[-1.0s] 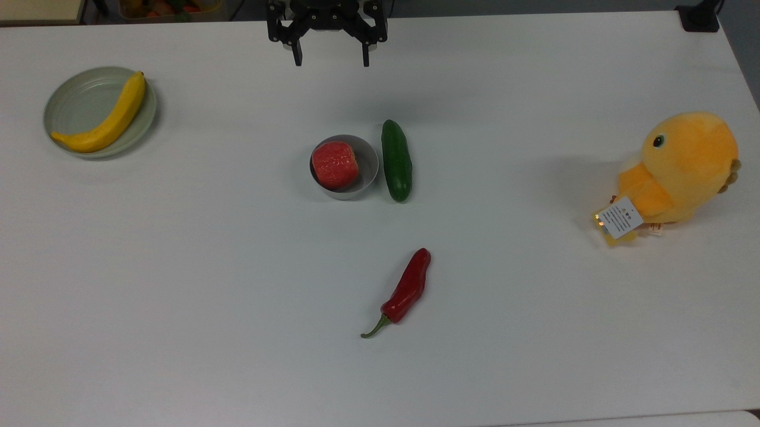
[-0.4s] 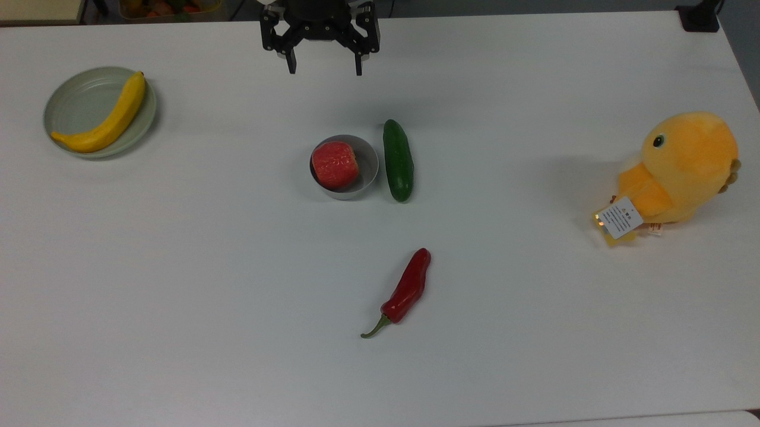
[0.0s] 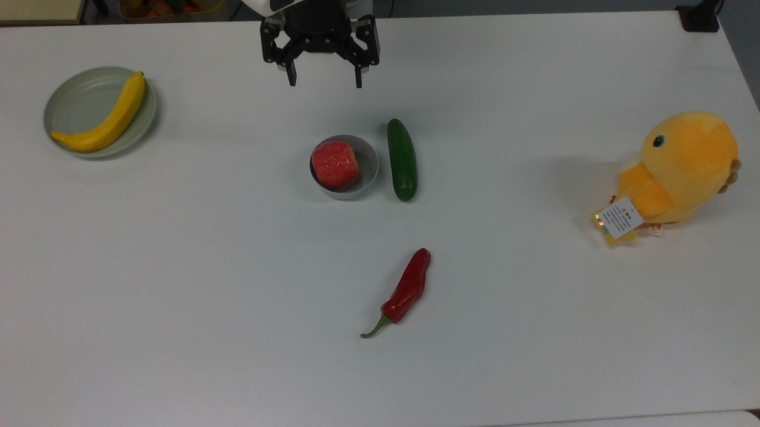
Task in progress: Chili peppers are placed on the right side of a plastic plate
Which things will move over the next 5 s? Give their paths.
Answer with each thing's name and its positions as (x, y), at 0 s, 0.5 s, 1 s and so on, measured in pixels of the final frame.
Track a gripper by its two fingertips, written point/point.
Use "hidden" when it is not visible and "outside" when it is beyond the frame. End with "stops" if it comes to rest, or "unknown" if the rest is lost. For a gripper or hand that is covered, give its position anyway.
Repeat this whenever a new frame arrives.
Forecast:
red chili pepper: (405, 289) (405, 289) (405, 289) (405, 289) (405, 289) (405, 289) (402, 289) (380, 290) (314, 278) (213, 220) (137, 173)
gripper: (295, 82)/(355, 84) (296, 121)/(355, 131) (325, 187)/(376, 208) (359, 236)/(408, 259) (372, 258)/(420, 281) (382, 266)/(431, 288) (381, 273)/(425, 293) (385, 287)/(407, 297) (312, 276)/(336, 288) (207, 210)/(234, 218) (120, 162)/(149, 165)

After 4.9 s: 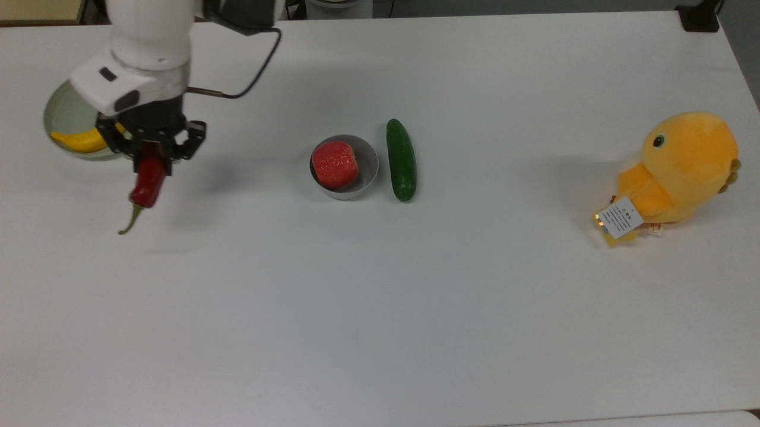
red chili pepper: (148, 179) (86, 145) (39, 116) (16, 107) (21, 121) (8, 129) stops
gripper: (136, 168)/(164, 171) (61, 133)/(90, 136) (26, 104)/(54, 107) (2, 94)/(29, 97) (10, 115)/(37, 118) outside/(47, 116) outside/(50, 117) (18, 97)/(78, 105) (130, 75)/(191, 83) (257, 78)/(320, 81) (323, 84)/(384, 80)

